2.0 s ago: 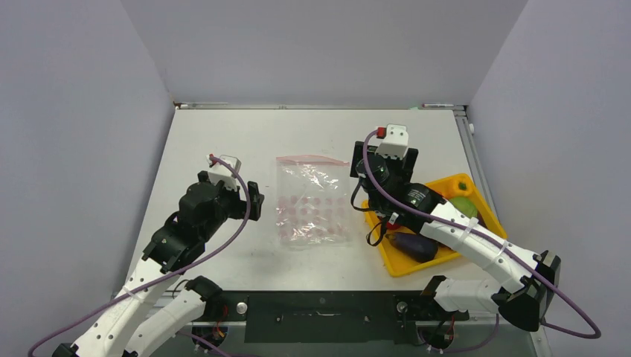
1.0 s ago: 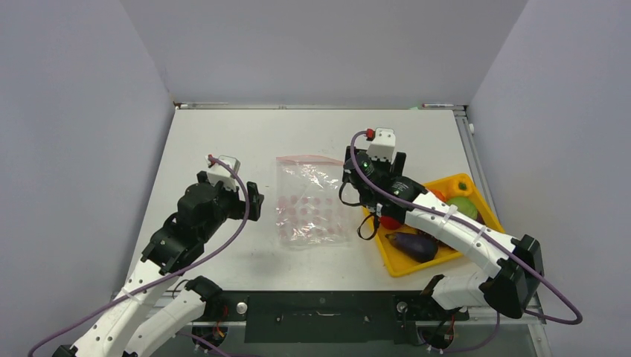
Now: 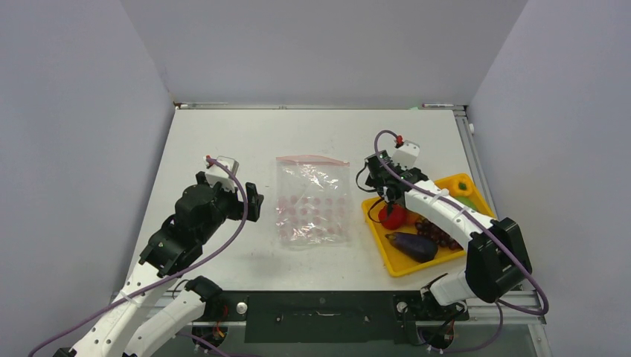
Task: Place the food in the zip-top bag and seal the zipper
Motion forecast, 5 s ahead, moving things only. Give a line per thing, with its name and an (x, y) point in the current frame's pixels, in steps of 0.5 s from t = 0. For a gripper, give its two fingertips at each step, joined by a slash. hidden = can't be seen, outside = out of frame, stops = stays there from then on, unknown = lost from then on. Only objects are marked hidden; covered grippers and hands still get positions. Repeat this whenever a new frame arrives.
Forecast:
yellow plastic tray: (434, 224) (434, 224) (433, 222) (430, 218) (424, 206) (412, 195) (402, 189) stops
green cabbage: (462, 209) (462, 209) (461, 206) (459, 199) (441, 182) (414, 167) (397, 160) stops
yellow bell pepper: (460, 185) (460, 185) (459, 183) (454, 177) (429, 162) (395, 153) (373, 151) stops
plump dark purple eggplant: (414, 247) (414, 247) (415, 245) (418, 241) (422, 231) (422, 219) (422, 209) (422, 208) (422, 208) (422, 208) hidden
bunch of dark red grapes: (437, 234) (437, 234) (438, 231) (440, 225) (440, 207) (427, 189) (412, 181) stops
robot's right gripper: (377, 180)/(397, 189) (382, 186)/(398, 194) (382, 192)/(393, 198) (382, 191)/(389, 195) (377, 195)/(383, 196) (365, 203)/(369, 202) (363, 207)/(367, 206) (346, 186)/(365, 181) (324, 177)/(349, 171) (318, 174)/(341, 170) (316, 176)/(340, 172)

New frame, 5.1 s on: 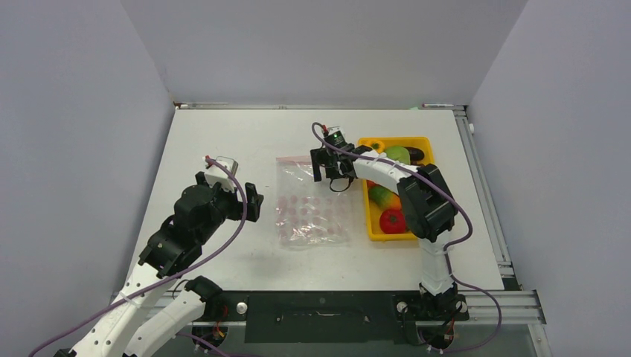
clear zip-top bag with pink dots: (314, 201) (310, 200) (304, 198) (303, 204) (299, 215) (292, 231) (290, 234) stops
robot's left gripper: (233, 188)/(262, 195) (233, 188)/(262, 195) (233, 189)/(263, 196) (242, 185)/(270, 190) (261, 190)/(287, 190) (266, 190)/(291, 188) (260, 190)/(286, 190) (253, 195)/(280, 198) (256, 199)/(281, 202) stops
robot's right gripper: (316, 177)/(340, 173) (326, 176)/(329, 175) (329, 181)/(329, 181) (330, 187)/(330, 187) (332, 201)/(333, 201) (325, 223)/(325, 222) (316, 220)/(330, 219) (314, 199)/(334, 193) (314, 203)/(333, 196) (311, 207)/(327, 201) (319, 216)/(324, 214)

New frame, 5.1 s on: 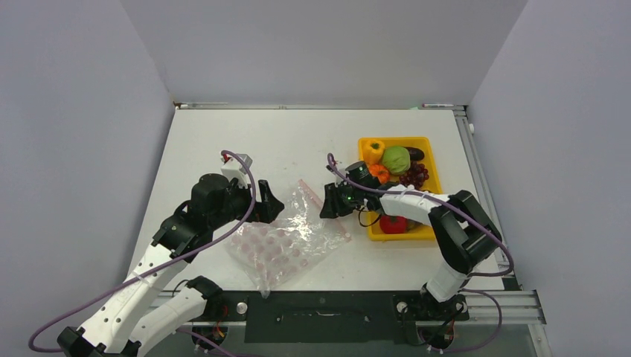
clear zip-top bag with pink dots: (287, 238) (286, 226) (285, 213) (284, 208) (284, 203) stops
robot's left gripper: (258, 201)/(283, 205) (264, 201)/(288, 205) (271, 190)/(295, 192) (279, 181)/(303, 181) (286, 178)/(313, 180) (288, 179)/(313, 181) (300, 181)/(300, 181) (299, 181)/(299, 181) (299, 181)/(299, 181) (300, 183)/(300, 183) (301, 186)/(301, 186)
robot's right gripper: (320, 216)/(324, 214) (316, 212)/(316, 212) (317, 194)/(317, 194) (311, 195)/(312, 195) (306, 197)/(306, 197) (302, 201)/(303, 201) (303, 202)/(303, 201) (296, 207)/(309, 198) (307, 193)/(323, 186) (308, 189)/(323, 184) (311, 187)/(311, 187)

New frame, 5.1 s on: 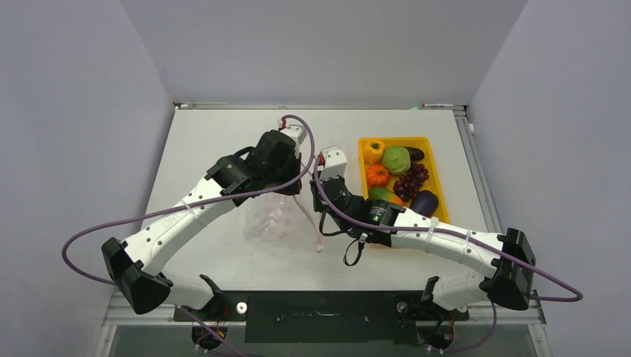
clear zip-top bag with pink dots: (283, 202) (290, 196) (289, 194) (286, 192) (282, 189) (276, 188) (270, 191) (271, 189) (270, 191) stops
robot's left gripper: (300, 186)/(300, 186) (296, 190)/(306, 192) (301, 192)/(305, 193) (293, 185)/(293, 185) (277, 175)/(277, 175) (269, 177)/(269, 177) (262, 178)/(262, 178) (267, 177)/(267, 177) (270, 181)/(270, 181) stops
robot's right gripper: (311, 187)/(312, 187) (314, 179)/(314, 179) (315, 177)/(315, 177) (322, 176)/(322, 176) (328, 178)/(328, 178) (313, 180)/(314, 180) (311, 181)/(312, 180) (308, 182)/(319, 180) (320, 163)/(339, 160) (364, 150)/(393, 151) (378, 152)/(405, 155)

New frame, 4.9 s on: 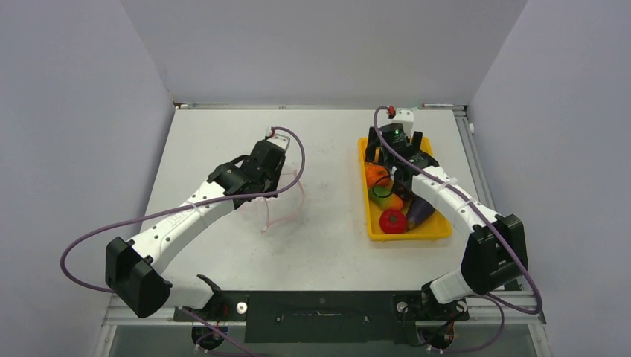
green cabbage: hidden (396, 160) (396, 160) (396, 160) (396, 158) (392, 149) (359, 160) (318, 181) (293, 196) (287, 195) (274, 192)
robot's right gripper: (374, 151)/(402, 153) (382, 152)/(408, 155) (383, 153)/(409, 156) (393, 154)/(398, 155) (396, 155)/(399, 155) (392, 144)/(396, 144) (362, 156)/(366, 156) (324, 178)/(327, 177) (297, 193)/(300, 192) (287, 189)/(291, 188) (272, 185)/(286, 184)

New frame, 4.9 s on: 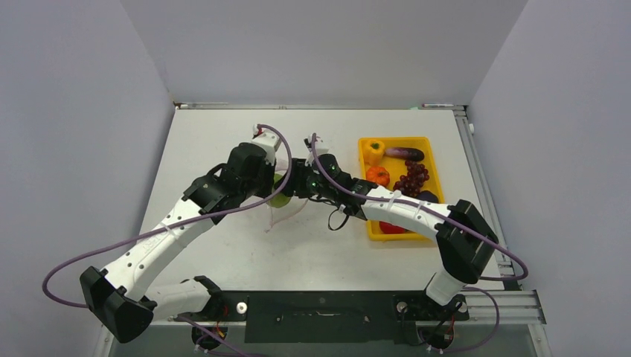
green cabbage: (279, 191) (253, 195) hidden hidden hidden hidden hidden hidden hidden hidden hidden
red tomato: (392, 221) (392, 221) (392, 221) (392, 221) (392, 221) (392, 221) (392, 222) (391, 221) (391, 204) (361, 190) (321, 182)
robot's right gripper: (275, 186)/(285, 185) (276, 183)/(298, 179) (312, 174)/(338, 168) (357, 178)/(386, 177) (370, 205)/(398, 205) (381, 212)/(408, 215) (378, 219)/(404, 223) (380, 221)/(401, 224) (378, 197)/(399, 201) (351, 188)/(371, 189) (311, 182)/(329, 178)

